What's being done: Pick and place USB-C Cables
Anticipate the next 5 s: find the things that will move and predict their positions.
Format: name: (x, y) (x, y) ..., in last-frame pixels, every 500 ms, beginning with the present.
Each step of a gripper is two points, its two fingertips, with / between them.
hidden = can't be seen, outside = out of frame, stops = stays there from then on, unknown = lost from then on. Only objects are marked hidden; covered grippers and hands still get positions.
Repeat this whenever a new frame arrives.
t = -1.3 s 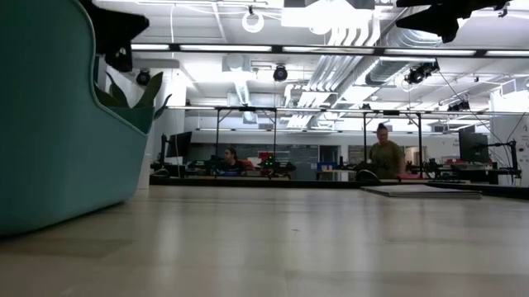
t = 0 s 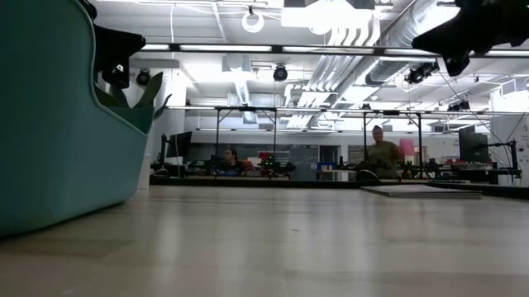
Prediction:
robot's left gripper: (147, 30)/(147, 30) (147, 30)/(147, 30) (147, 31)/(147, 31) (147, 31)/(147, 31) (136, 11)/(135, 11) (100, 21)/(100, 21) stops
robot's right gripper: (413, 45)/(412, 46) (419, 47)/(419, 47) (418, 60)/(418, 60) (417, 71)/(417, 71) stops

